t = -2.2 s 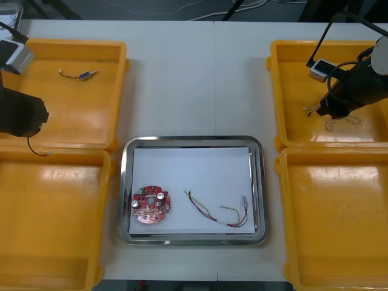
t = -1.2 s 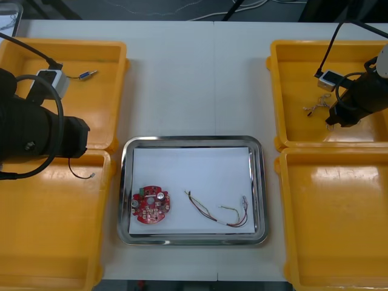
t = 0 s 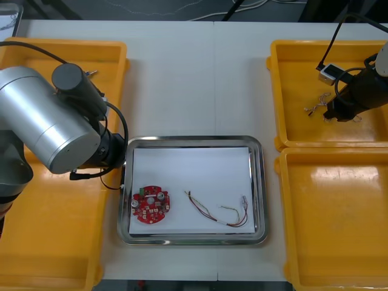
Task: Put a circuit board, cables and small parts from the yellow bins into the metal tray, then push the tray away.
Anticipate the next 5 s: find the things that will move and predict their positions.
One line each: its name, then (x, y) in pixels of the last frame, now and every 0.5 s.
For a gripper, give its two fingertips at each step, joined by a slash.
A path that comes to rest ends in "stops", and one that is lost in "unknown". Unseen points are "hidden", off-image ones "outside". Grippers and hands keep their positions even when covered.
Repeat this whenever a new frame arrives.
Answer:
silver solenoid with black lead: (104, 165) (126, 165) (142, 167) (144, 167) stops
black-and-white twisted cable: (330, 112) (330, 109) (330, 111) (337, 101) (344, 91) (352, 81) (351, 85) (345, 96) (330, 102) (296, 124) (270, 148)
robot's left gripper: (110, 159)/(104, 159) (132, 156)/(126, 156) (149, 160)/(143, 159) (152, 163)/(147, 163) (151, 161)/(146, 161) (158, 160)/(140, 159) (152, 162)/(133, 161) (135, 145)/(114, 146) (93, 113)/(71, 114) (56, 123)/(33, 122) (48, 126)/(25, 121)
robot's right gripper: (326, 116)/(337, 105) (330, 109)/(330, 109) (332, 111)/(332, 110) (337, 101)/(337, 100) (354, 96)/(354, 95) (357, 80)/(357, 80) (356, 84)/(357, 84) (348, 98)/(349, 98) (333, 102)/(334, 102) (299, 127)/(299, 126) (274, 155)/(275, 154)

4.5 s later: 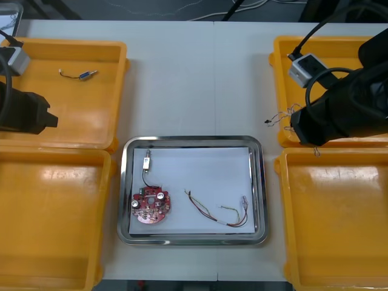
blue solenoid with black lead: (81, 75) (81, 75) (81, 75) (81, 75) (81, 75) (81, 75) (81, 75) hidden hidden hidden (68, 81)
black-and-white twisted cable: (296, 124) (270, 148) (250, 163) (232, 167) (224, 167) stops
robot's left gripper: (56, 123)/(33, 122) (48, 126)/(25, 121) (40, 122)/(19, 112) (46, 88)/(28, 78) (78, 74)/(62, 64) (84, 68)/(69, 59) (87, 76)/(73, 67) (96, 77)/(88, 73) (96, 76)/(92, 74) (103, 78)/(98, 76) (90, 79)/(86, 75)
robot's right gripper: (299, 127)/(299, 126) (274, 155)/(275, 154) (254, 163)/(255, 162) (232, 165)/(232, 165) (216, 171)/(216, 171) (218, 170)/(218, 170) (218, 175)/(221, 158) (219, 181)/(222, 163) (234, 165)/(242, 147) (252, 137)/(268, 124) (273, 111)/(294, 106)

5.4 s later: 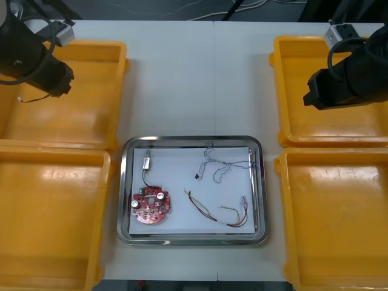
blue solenoid with black lead: (46, 95) (19, 105) (35, 129) (62, 153) (91, 163) (115, 162) (138, 161) (152, 162) hidden hidden hidden
robot's left gripper: (68, 90)/(62, 87) (50, 96)/(44, 93) (59, 116)/(52, 115) (81, 142)/(73, 141) (102, 152)/(94, 153) (132, 144)/(125, 144) (150, 149)/(143, 150) (164, 152)/(158, 153) (170, 159)/(164, 159) (171, 159)/(165, 160) (175, 158)/(160, 158)
robot's right gripper: (305, 103)/(327, 101) (347, 119)/(371, 120) (369, 143)/outside (369, 153)/outside (364, 160)/(387, 163) (363, 164)/(386, 167) stops

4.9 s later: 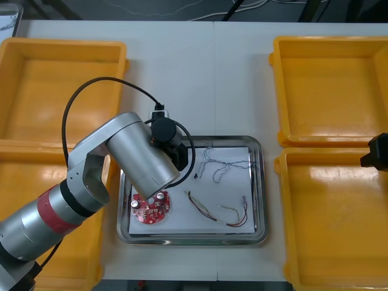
robot's left gripper: (173, 158)/(163, 159) (174, 160)/(155, 161) (161, 155)/(139, 155) (108, 136)/(85, 138) (69, 141)/(44, 145) (37, 148)/(12, 150) (29, 140)/(3, 143) stops
robot's right gripper: (362, 164)/(386, 167) (362, 164)/(386, 167) (362, 164)/(386, 167) (362, 165)/(386, 168) (362, 165)/(386, 168) (351, 177)/(374, 180) (311, 192)/(332, 187) (279, 206)/(297, 195) (239, 215)/(251, 197) (207, 223)/(217, 203) (188, 232)/(194, 210)

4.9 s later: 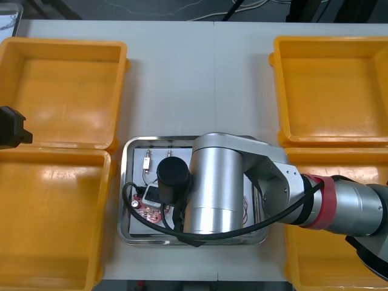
silver solenoid with black lead: (147, 167) (147, 167) (147, 167) (147, 167) (147, 167) (148, 166) (150, 163) (149, 156) (149, 146) (149, 123) (150, 100)
blue solenoid with black lead: (164, 167) (164, 167) (164, 167) (164, 167) (164, 167) (166, 166) (168, 163) (167, 156) (166, 146) (166, 124) (166, 101)
black-and-white twisted cable: hidden hidden (221, 165) (221, 165) (221, 165) (223, 167) (225, 165) (224, 157) (222, 146) (221, 124) (219, 102)
metal tray: (193, 190) (193, 190) (193, 190) (193, 190) (193, 190) (194, 191) (195, 189) (194, 180) (193, 168) (192, 143) (191, 119)
red circuit board: (150, 205) (150, 205) (150, 205) (150, 205) (150, 205) (151, 204) (153, 200) (152, 192) (152, 181) (152, 156) (152, 132)
multicoloured wire harness: (219, 212) (219, 212) (219, 212) (219, 212) (219, 212) (220, 213) (220, 211) (220, 202) (219, 190) (217, 165) (215, 140)
robot's right gripper: (189, 230)/(196, 208) (190, 239)/(195, 217) (197, 245)/(199, 222) (197, 251)/(199, 228) (196, 254)/(198, 231) (196, 249)/(197, 238) (196, 247)/(197, 240) (196, 242)/(197, 234) (197, 220)/(197, 213) (194, 189)/(194, 183) (194, 164)/(195, 159)

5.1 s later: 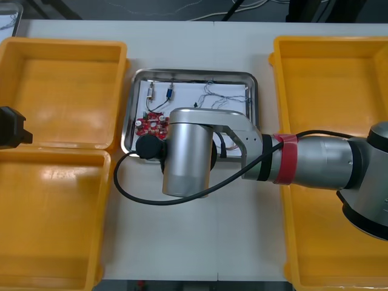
silver solenoid with black lead: (150, 96) (152, 78) (154, 61) (157, 49) (157, 43) stops
blue solenoid with black lead: (166, 97) (168, 80) (169, 62) (172, 50) (172, 44) (172, 43) hidden hidden (172, 43) stops
black-and-white twisted cable: (219, 98) (219, 80) (219, 63) (221, 51) (220, 45) (219, 44) hidden hidden (219, 44) stops
metal tray: (191, 114) (192, 96) (192, 77) (195, 64) (194, 58) stops
red circuit board: (152, 127) (154, 108) (157, 90) (160, 77) (160, 70) stops
multicoloured wire harness: (215, 135) (215, 116) (215, 97) (218, 84) (217, 78) stops
robot's right gripper: (193, 160)/(193, 155) (188, 139)/(188, 134) (193, 120)/(193, 115) (197, 105)/(198, 100) (196, 96)/(196, 92) (196, 102)/(197, 84) (194, 100)/(196, 81) (205, 103)/(211, 83) (244, 105)/(257, 87) (306, 121)/(326, 111) (351, 136)/(375, 133)

